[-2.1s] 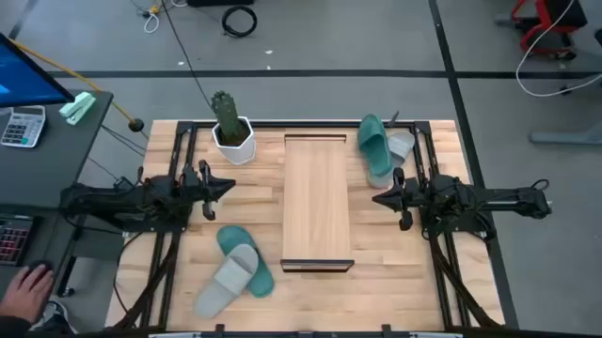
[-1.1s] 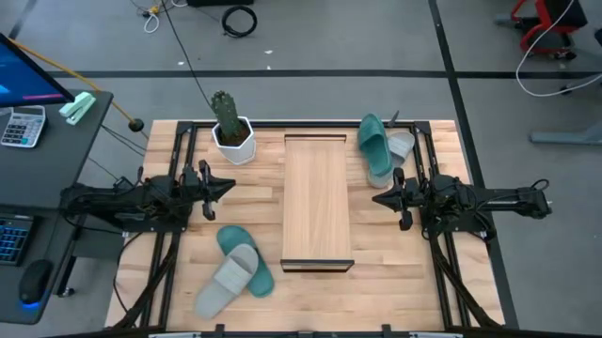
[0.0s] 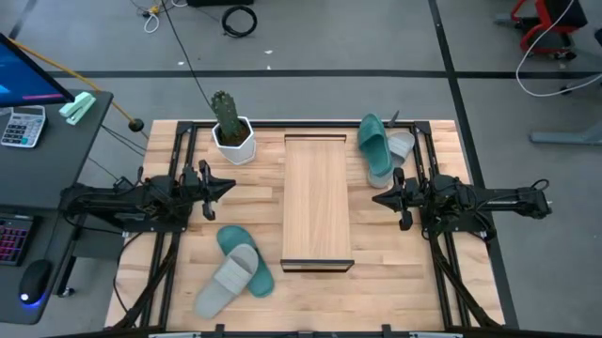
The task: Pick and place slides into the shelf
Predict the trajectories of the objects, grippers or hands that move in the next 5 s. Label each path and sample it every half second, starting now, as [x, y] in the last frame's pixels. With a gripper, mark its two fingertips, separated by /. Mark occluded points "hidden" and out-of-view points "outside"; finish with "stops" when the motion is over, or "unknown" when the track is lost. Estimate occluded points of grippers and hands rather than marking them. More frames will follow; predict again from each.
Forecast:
robot's left gripper: [236, 182]/[236, 183] [236, 182]/[236, 183] [236, 181]/[236, 183] [237, 183]/[237, 184] [238, 186]/[238, 187] [238, 186]/[238, 187] [238, 192]/[238, 192] [231, 177]/[230, 178] [225, 169]/[225, 169] [248, 182]/[248, 182] [243, 212]/[242, 213]
robot's right gripper: [372, 200]/[371, 199] [372, 200]/[371, 199] [372, 200]/[371, 199] [372, 200]/[371, 199] [372, 201]/[372, 200] [372, 190]/[372, 190] [377, 175]/[377, 174] [393, 155]/[393, 155] [375, 158]/[376, 157] [386, 157]/[388, 156] [391, 159]/[392, 159]

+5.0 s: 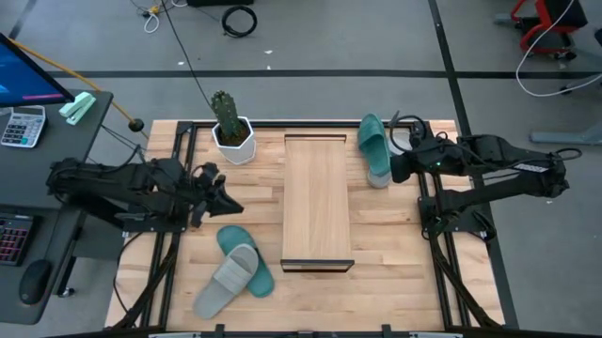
robot's left gripper: [243, 210]/[243, 211] [231, 228]/[231, 229] [233, 235]/[234, 242] [230, 245]/[231, 256] [235, 238]/[237, 251] [239, 239]/[240, 254] [237, 244]/[237, 259] [243, 238]/[242, 253] [249, 240]/[247, 255] [248, 247]/[246, 260] [248, 250]/[248, 254]

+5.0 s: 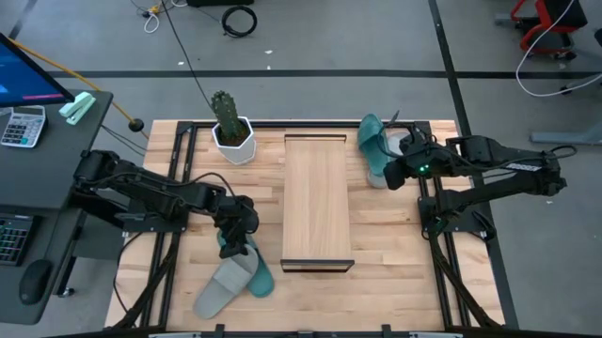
grey slide sandal: [227, 281] [225, 280] [223, 278] [235, 264] [248, 242] [268, 232] [289, 223] [300, 211] [299, 197] [297, 183] [318, 164]
robot's left gripper: [248, 250]/[248, 254] [248, 253]/[247, 256] [243, 252]/[242, 255] [254, 231]/[253, 234] [255, 200]/[255, 202] [261, 170]/[262, 171] [265, 189]/[267, 190] [265, 197]/[267, 197] [255, 198]/[257, 198] [260, 176]/[261, 175] [285, 167]/[286, 166]
robot's right gripper: [386, 166]/[388, 165] [386, 166]/[388, 165] [386, 166]/[388, 165] [389, 165]/[390, 164] [397, 164]/[398, 163] [401, 164]/[402, 163] [404, 171]/[405, 169] [414, 185]/[414, 185] [391, 230]/[391, 229] [391, 223]/[391, 222] [407, 199]/[407, 198]

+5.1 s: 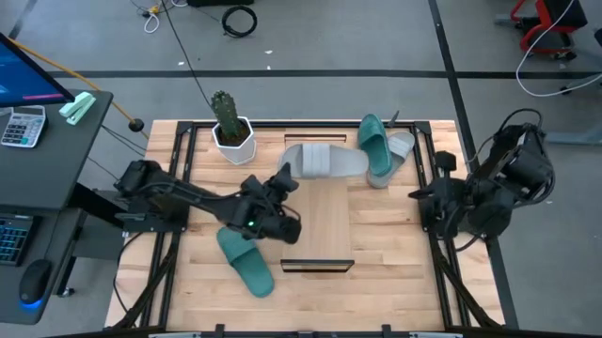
grey slide sandal: [322, 161] [319, 151] [315, 149] [312, 146] [310, 146] [309, 147] [307, 148] stops
robot's left gripper: [287, 163]/[288, 162] [287, 153]/[288, 152] [280, 154]/[281, 153] [275, 147]/[276, 146] [280, 150]/[282, 148] [278, 151]/[280, 149] [273, 151]/[275, 150] [272, 152]/[276, 150] [271, 154]/[278, 149] [269, 157]/[281, 151] [267, 160]/[282, 151]

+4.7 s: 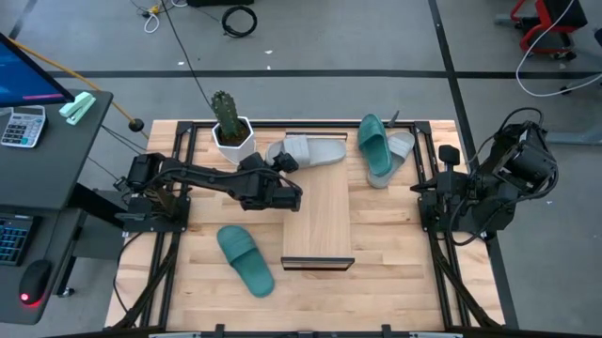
robot's left gripper: [269, 159]/[282, 152] [266, 160]/[282, 150] [265, 158]/[282, 147] [264, 154]/[281, 142] [263, 152]/[281, 140] [267, 161]/[286, 152] [267, 198]/[283, 195] [260, 238]/[277, 244] [237, 252]/[256, 267] [231, 260]/[250, 275] [229, 257]/[248, 271]
robot's right gripper: [411, 190]/[411, 189] [411, 190]/[411, 189] [411, 190]/[411, 189] [411, 191]/[411, 190] [410, 192]/[410, 191] [410, 192]/[410, 191] [410, 192]/[410, 191] [405, 195]/[405, 195] [401, 200]/[402, 199] [393, 178]/[395, 177] [387, 151]/[389, 150]

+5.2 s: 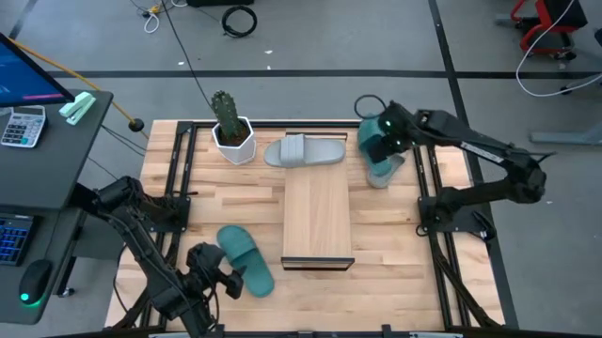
teal slide sandal: [374, 145] [374, 145] [374, 145] [374, 145] [374, 145] [374, 145] [374, 145] [363, 147] [354, 149] stops
robot's left gripper: [226, 253]/[246, 266] [231, 241]/[254, 249] [232, 231]/[255, 238] stops
robot's right gripper: [382, 147]/[383, 146] [383, 130]/[385, 130] [388, 131]/[390, 131] [393, 133]/[394, 133] [395, 140]/[396, 139] [396, 139]/[402, 137] [395, 151]/[402, 148] [383, 146]/[390, 142] [389, 145]/[395, 141] [394, 151]/[400, 147] [392, 156]/[398, 151]

